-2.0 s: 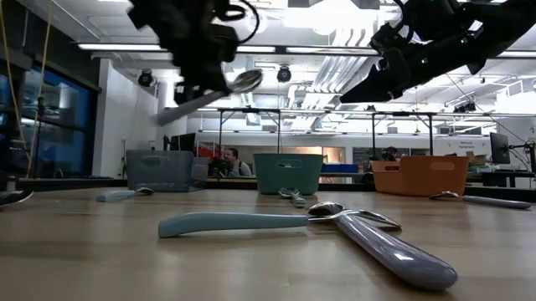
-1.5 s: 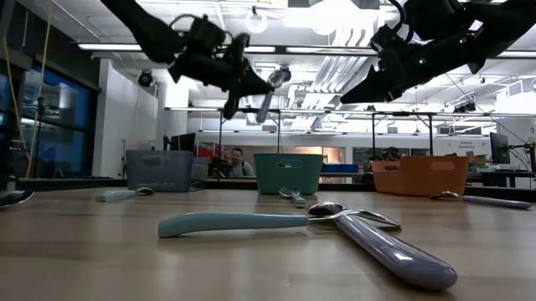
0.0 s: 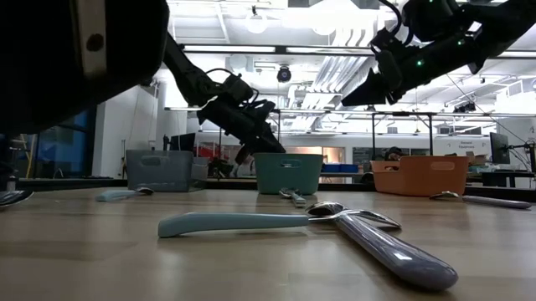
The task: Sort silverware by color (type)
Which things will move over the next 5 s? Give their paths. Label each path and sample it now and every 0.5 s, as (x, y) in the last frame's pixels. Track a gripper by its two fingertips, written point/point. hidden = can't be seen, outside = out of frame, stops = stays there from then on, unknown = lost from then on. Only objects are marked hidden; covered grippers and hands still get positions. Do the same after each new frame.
robot's left gripper: (283, 153)/(284, 152) (287, 138)/(287, 138) (270, 128)/(270, 128) (251, 137)/(251, 137) (258, 131)/(258, 131) (258, 131)/(258, 131) (257, 136)/(257, 136) (253, 145)/(253, 145) (252, 147)/(252, 147) (241, 150)/(241, 150) (240, 151)/(240, 151)
robot's right gripper: (342, 103)/(342, 103) (345, 109)/(345, 109) (354, 124)/(354, 124) (358, 122)/(358, 122) (365, 121)/(367, 125) (359, 133)/(362, 138) (393, 113)/(392, 120) (374, 116)/(367, 123) (356, 104)/(350, 106) (329, 125)/(329, 125) (330, 136)/(330, 136)

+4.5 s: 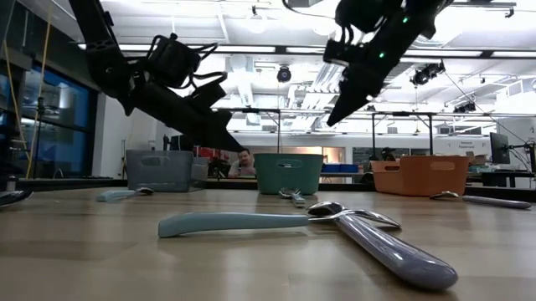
green plastic bin: (288, 174) (288, 173) (288, 172) (310, 173) (310, 173) (310, 173) (305, 174) (303, 174) (300, 174) (295, 174) (295, 173)
robot's left gripper: (241, 150)/(241, 150) (240, 151)/(240, 151) (243, 162)/(243, 162) (240, 168)/(240, 168) (248, 159)/(248, 159) (270, 163)/(270, 163) (259, 166)/(259, 166) (257, 166)/(257, 166) (279, 154)/(279, 154) (269, 157)/(269, 157) (260, 164)/(260, 164)
robot's right gripper: (329, 125)/(329, 125) (330, 136)/(330, 136) (300, 160)/(300, 160) (321, 143)/(321, 143) (350, 150)/(350, 150) (344, 181)/(344, 181) (323, 174)/(323, 174) (334, 145)/(334, 145) (344, 151)/(344, 151) (325, 164)/(325, 164) (321, 161)/(321, 161)

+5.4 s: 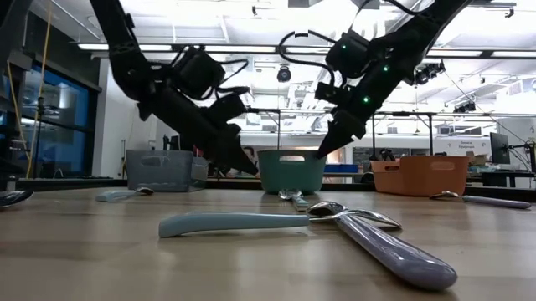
teal-handled utensil: (272, 222) (272, 222) (272, 222) (272, 222) (272, 222) (277, 218) (264, 206) (247, 137) (337, 111) (403, 126) hidden
purple-handled spoon: (384, 245) (384, 245) (384, 245) (384, 245) (384, 245) (382, 244) (367, 238) (357, 234) stops
robot's left gripper: (255, 172)/(255, 172) (245, 171)/(245, 171) (229, 181)/(229, 181) (216, 189)/(216, 189) (216, 188)/(216, 188) (216, 188)/(216, 188) (215, 189)/(215, 189) (215, 188)/(215, 188) (195, 186)/(195, 186) (204, 177)/(204, 177) (204, 176)/(204, 176)
robot's right gripper: (317, 157)/(317, 157) (310, 142)/(310, 142) (325, 127)/(317, 133) (309, 181)/(298, 182) (297, 218)/(285, 215) (298, 239)/(288, 234) (285, 229)/(284, 228) (256, 149)/(255, 149) (343, 107)/(343, 107) (403, 124)/(404, 124) (412, 158)/(412, 158)

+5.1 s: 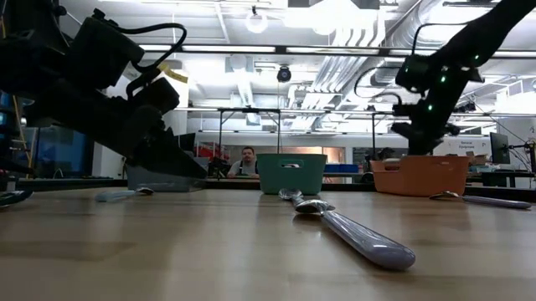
robot's left gripper: (204, 176)/(204, 176) (204, 178)/(204, 178) (204, 178)/(204, 178) (203, 179)/(203, 179) (206, 179)/(206, 179) (223, 169)/(223, 169) (234, 177)/(234, 177) (195, 156)/(196, 156) (210, 142)/(212, 140) (219, 132)/(219, 132) (218, 132)/(218, 132)
robot's right gripper: (410, 163)/(411, 163) (410, 174)/(410, 174) (410, 174)/(410, 174) (405, 165)/(410, 164) (383, 139)/(383, 139) (349, 113)/(349, 113) (340, 93)/(340, 93) (337, 87)/(337, 87) (337, 89)/(337, 89) (361, 111)/(361, 111) (521, 137)/(500, 143)

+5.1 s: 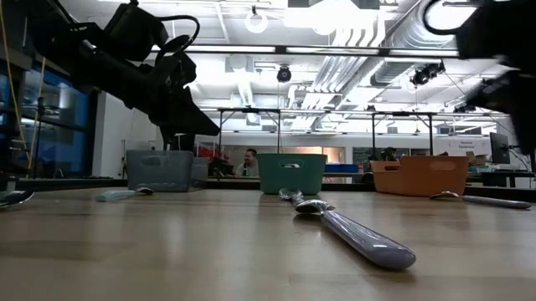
gray-handled utensil: hidden hidden hidden (503, 187) (380, 145) (322, 145) (290, 142) (285, 134) (261, 125) (221, 116) hidden
robot's left gripper: (218, 132)/(218, 132) (218, 133)/(218, 133) (218, 133)/(218, 133) (218, 135)/(218, 135) (226, 140)/(226, 133) (251, 143)/(253, 119) (266, 149)/(269, 121) (263, 146)/(264, 143) (261, 150)/(262, 147) (229, 123)/(230, 122) (160, 139)/(161, 139)
robot's right gripper: outside/(534, 154) outside outside outside (369, 143)/(369, 143) (316, 152)/(316, 152) (291, 144)/(291, 144) (286, 140)/(286, 140) (279, 123)/(274, 116) (303, 87)/(303, 86) (317, 94)/(317, 94)

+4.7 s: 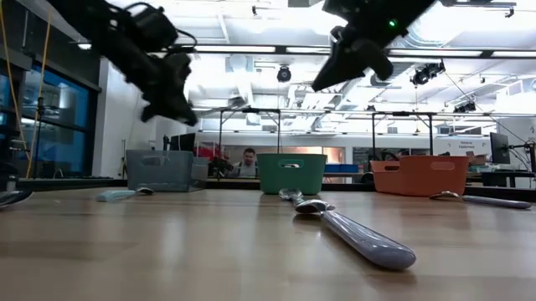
purple-handled utensil: (482, 200) (482, 200) (482, 200) (482, 200) (482, 200) (482, 200) (483, 200) (489, 200) (480, 197) (432, 177) (327, 122)
robot's left gripper: (195, 124)/(196, 123) (154, 148)/(155, 148) (151, 167)/(152, 167) (157, 157)/(160, 158) (192, 128)/(194, 127) (208, 114)/(209, 113) (208, 113)/(209, 112) (211, 110)/(211, 109) (211, 111)/(211, 109) (211, 111)/(211, 110) (213, 105)/(213, 104)
robot's right gripper: (313, 89)/(313, 88) (316, 93)/(316, 93) (316, 93)/(316, 93) (316, 95)/(316, 95) (309, 105)/(309, 105) (386, 171)/(387, 171) (458, 199)/(467, 197) (460, 194)/(468, 191) (457, 205)/(464, 203) (405, 178)/(405, 178) (320, 112)/(320, 112)

